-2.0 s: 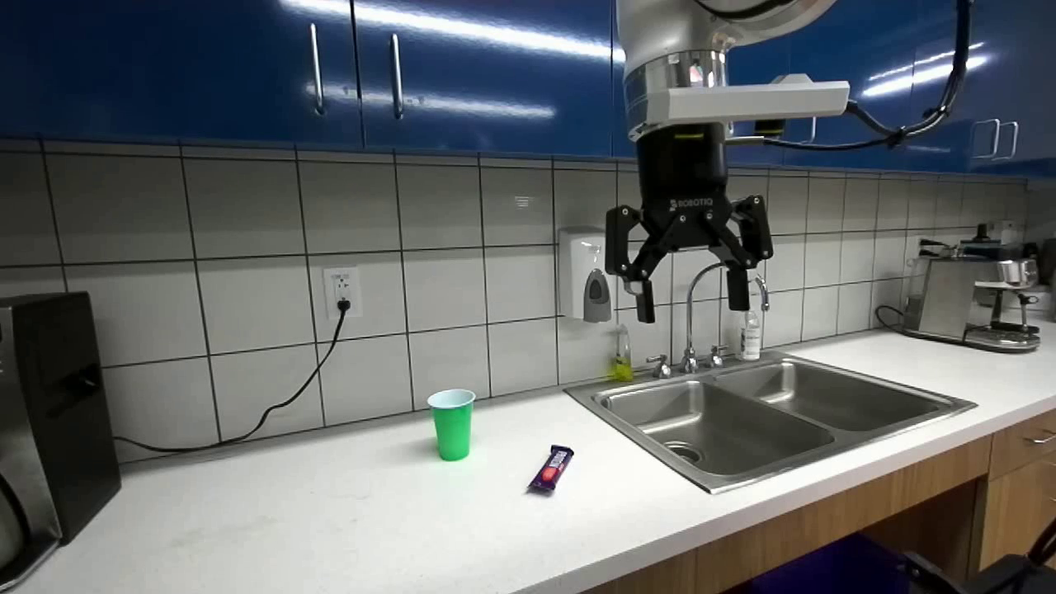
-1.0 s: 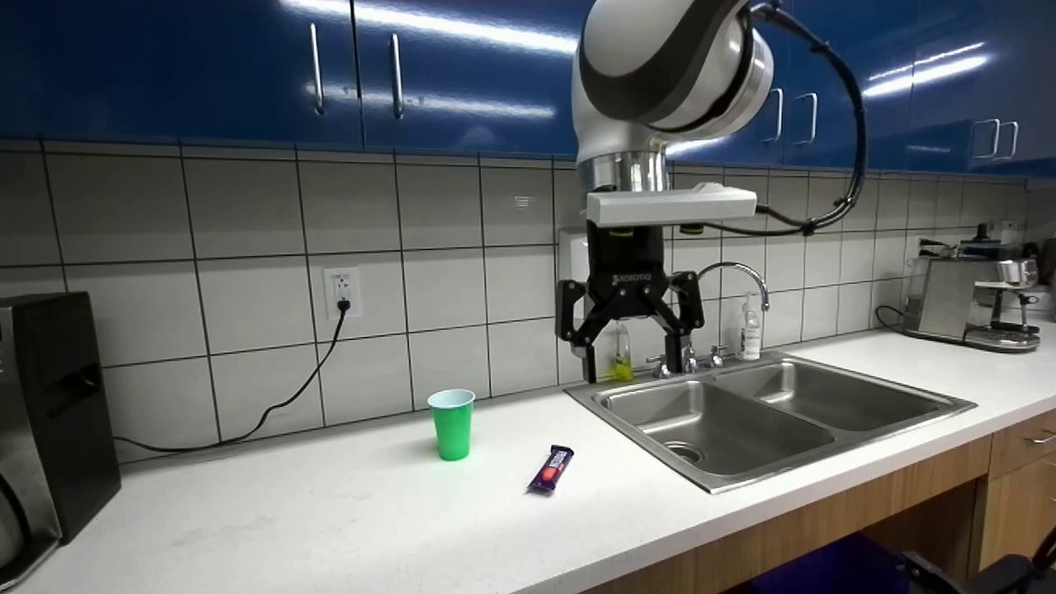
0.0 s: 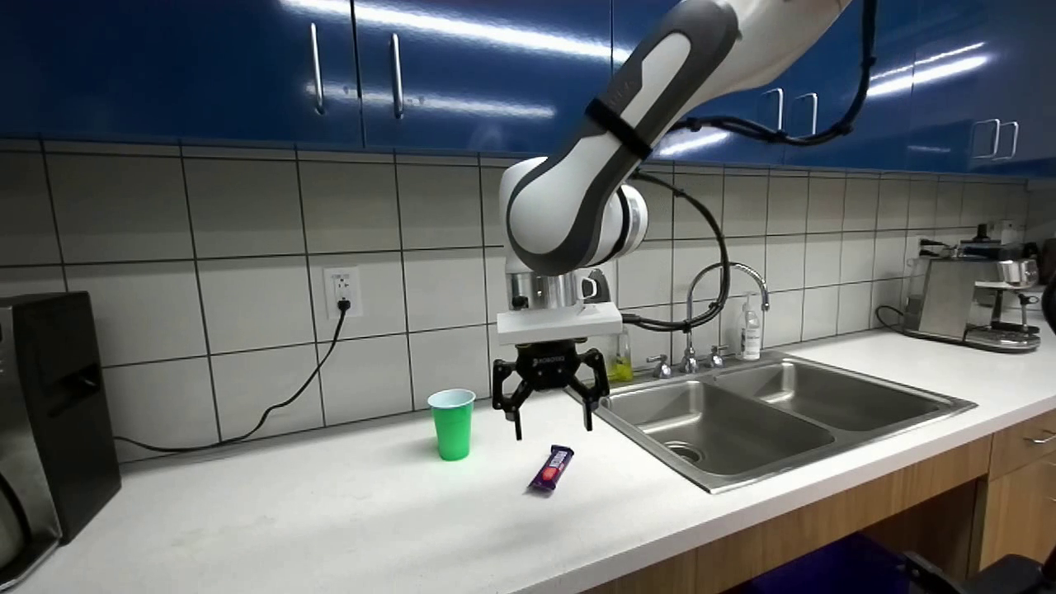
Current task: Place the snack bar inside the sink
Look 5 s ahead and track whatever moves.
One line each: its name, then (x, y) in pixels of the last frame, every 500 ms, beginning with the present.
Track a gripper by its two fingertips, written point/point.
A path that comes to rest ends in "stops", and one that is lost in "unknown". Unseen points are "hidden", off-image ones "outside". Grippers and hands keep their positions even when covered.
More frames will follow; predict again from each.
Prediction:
purple snack bar: (551, 469) (551, 469) (551, 469) (551, 469) (551, 469) (551, 469) (550, 469) (549, 467) (549, 449) (548, 430) (572, 420)
gripper: (585, 426)/(522, 436) (569, 445)/(512, 451) (568, 452)/(516, 457) (573, 455)/(525, 458) (573, 459)/(528, 460) (575, 462)/(531, 463) (568, 462)/(544, 462) (566, 462)/(548, 461) (556, 447)/(538, 446) (561, 426)/(540, 428) (583, 421)/(562, 424)

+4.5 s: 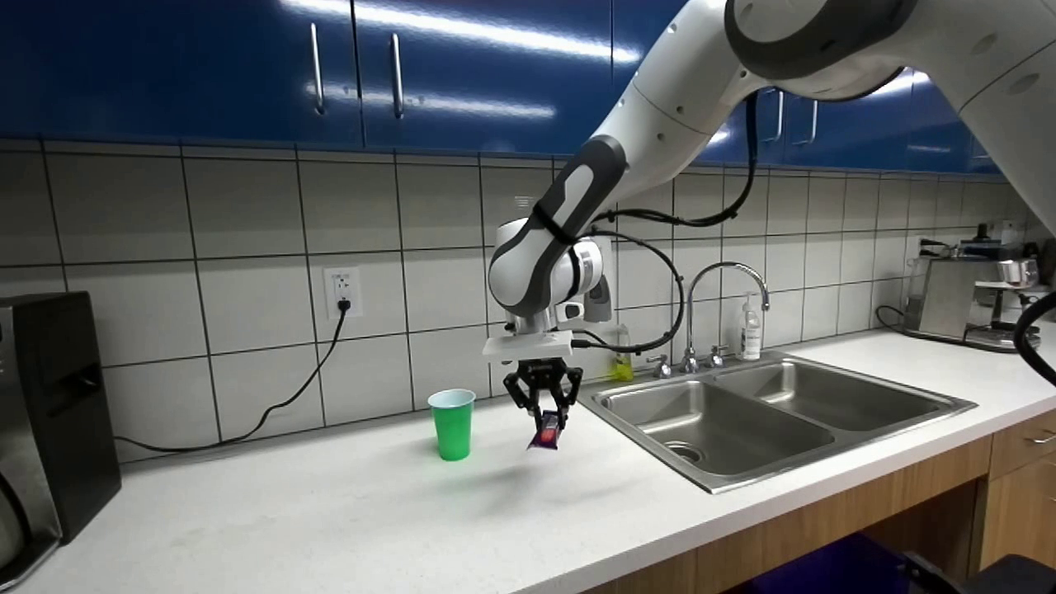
purple snack bar: (548, 429) (574, 419) (590, 414) (596, 412) (603, 412) (631, 414) (668, 425) (682, 432) (688, 436) (695, 442) (704, 451)
gripper: (561, 426)/(541, 427) (585, 420)/(564, 423) (607, 412)/(586, 415) (608, 412)/(587, 415) (612, 416)/(591, 418) (643, 411)/(623, 412) (683, 423)/(664, 423) (701, 430)/(683, 429) (704, 430)/(686, 428) (714, 433)/(698, 430) (720, 445)/(704, 442)

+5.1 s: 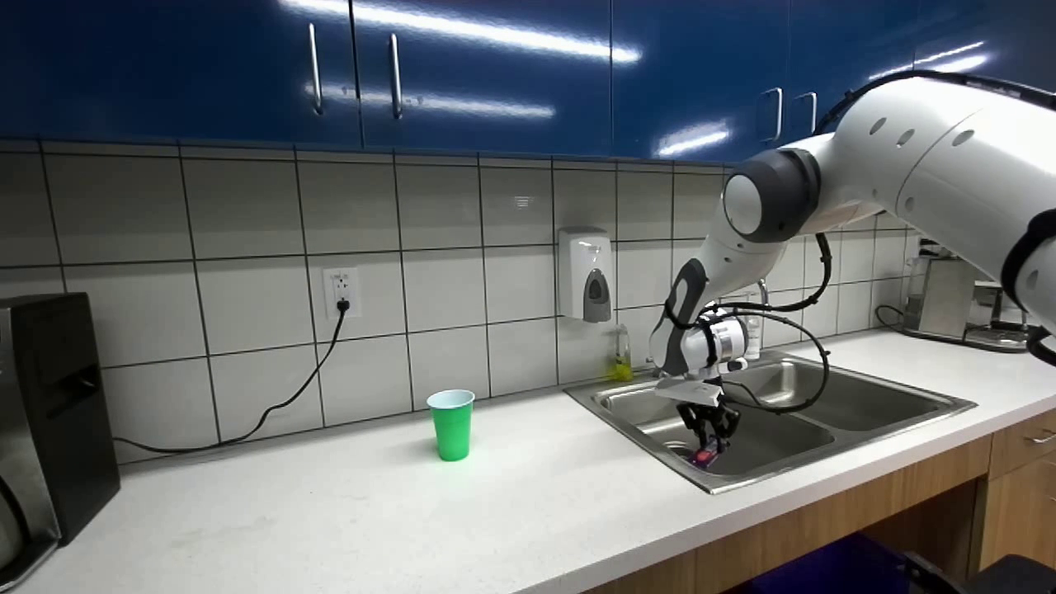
purple snack bar: (706, 454) (713, 464) (716, 467) stops
gripper: (722, 450)/(706, 447) (727, 463)/(711, 460) (727, 468)/(711, 464) (733, 468)/(706, 461) (724, 455)/(687, 448) (710, 435)/(673, 429) (704, 420)/(664, 418) (694, 415)/(654, 417) (687, 405)/(646, 409) (693, 406)/(650, 410) (708, 405)/(662, 411)

